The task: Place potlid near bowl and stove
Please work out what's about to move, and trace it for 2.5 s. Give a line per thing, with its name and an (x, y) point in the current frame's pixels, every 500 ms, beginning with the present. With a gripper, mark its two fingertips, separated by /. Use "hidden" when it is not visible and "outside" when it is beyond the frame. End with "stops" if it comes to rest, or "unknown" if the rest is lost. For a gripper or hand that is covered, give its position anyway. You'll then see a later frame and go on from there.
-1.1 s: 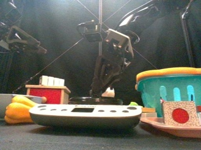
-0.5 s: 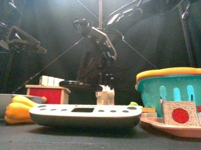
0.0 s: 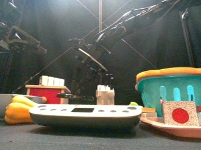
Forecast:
right gripper: (74, 94)/(72, 93) (72, 100)/(70, 98) (70, 106)/(69, 104) (68, 105)/(69, 105) (64, 100)/(71, 102) (62, 97)/(72, 101)

